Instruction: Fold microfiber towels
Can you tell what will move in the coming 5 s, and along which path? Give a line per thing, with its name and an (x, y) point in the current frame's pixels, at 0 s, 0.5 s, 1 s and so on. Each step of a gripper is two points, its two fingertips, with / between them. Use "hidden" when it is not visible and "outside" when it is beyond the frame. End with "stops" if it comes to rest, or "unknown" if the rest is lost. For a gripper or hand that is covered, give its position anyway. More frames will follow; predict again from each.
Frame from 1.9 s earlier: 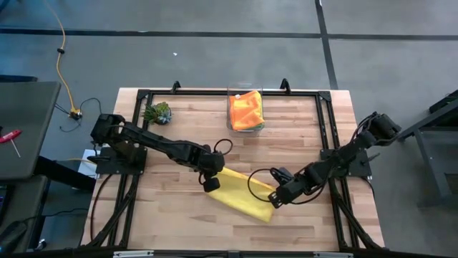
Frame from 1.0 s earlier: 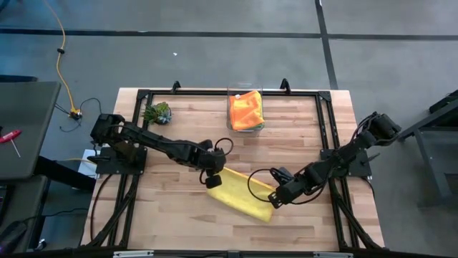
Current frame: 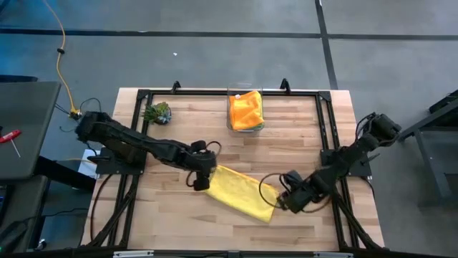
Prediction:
yellow microfiber towel: (243, 193) (243, 193) (243, 193) (243, 193) (249, 191) (262, 187) (266, 185) (258, 183) (255, 183) stops
robot's left gripper: (212, 164)/(212, 172) (204, 165)/(205, 171) (200, 163)/(201, 170) (200, 161)/(201, 168) (200, 161)/(201, 168) (199, 161)/(201, 167) (200, 160)/(202, 166) stops
robot's right gripper: (284, 196)/(292, 191) (269, 211)/(277, 211) (267, 202)/(275, 204) (269, 198)/(274, 199) (274, 197)/(275, 197) (301, 188)/(301, 188) (290, 185)/(290, 185) (272, 177)/(272, 177) (256, 179)/(256, 179) (252, 180)/(252, 180) (250, 179)/(252, 179)

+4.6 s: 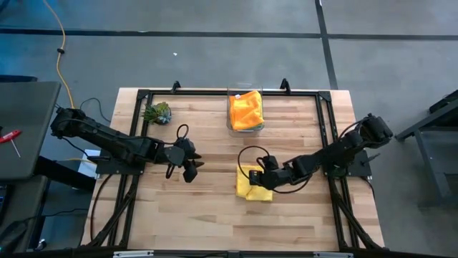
yellow microfiber towel: (254, 183) (254, 183) (254, 183) (254, 183) (254, 183) (254, 183) (254, 183) (252, 182) (258, 177) (266, 171) (258, 148)
robot's left gripper: (201, 158)/(203, 164) (201, 158)/(204, 163) (201, 158)/(204, 163) (212, 158)/(214, 164) (214, 158)/(215, 170) (209, 163)/(212, 175) (210, 172)/(213, 184) (210, 172)/(213, 184) (203, 156)/(205, 169) (194, 142)/(197, 154) (193, 141)/(196, 153)
robot's right gripper: (252, 180)/(252, 180) (248, 178)/(251, 178) (257, 175)/(265, 174) (277, 191)/(286, 190) (274, 187)/(283, 186) (270, 180)/(279, 179) (261, 185)/(270, 184) (260, 181)/(266, 182) (264, 180)/(264, 180) (266, 169)/(266, 169) (264, 134)/(264, 134)

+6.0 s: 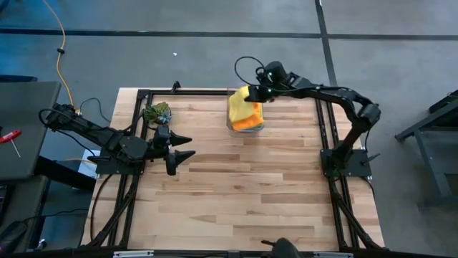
robot's left gripper: (192, 140)/(196, 152) (192, 139)/(196, 150) (192, 138)/(196, 150) (183, 129)/(186, 141) (174, 127)/(170, 140) (171, 121)/(170, 128) (174, 134)/(174, 134) (176, 135)/(176, 135) (176, 141)/(176, 141) (181, 144)/(181, 144) (181, 144)/(181, 144)
robot's right gripper: (244, 101)/(244, 101) (254, 103)/(254, 103) (252, 105)/(254, 106) (268, 99)/(275, 97) (263, 131)/(266, 126) (266, 139)/(267, 131) (267, 137)/(267, 130) (267, 137)/(267, 130) (266, 138)/(267, 131) (266, 142)/(266, 140) (285, 149)/(285, 149)

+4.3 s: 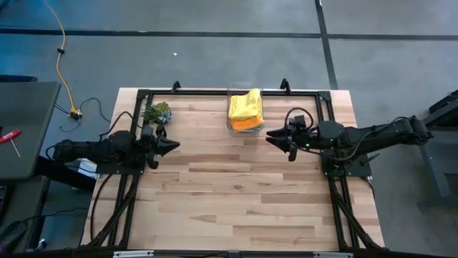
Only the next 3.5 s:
robot's right gripper: (266, 138)/(266, 133) (274, 147)/(274, 147) (289, 153)/(289, 153) (289, 154)/(289, 154) stops

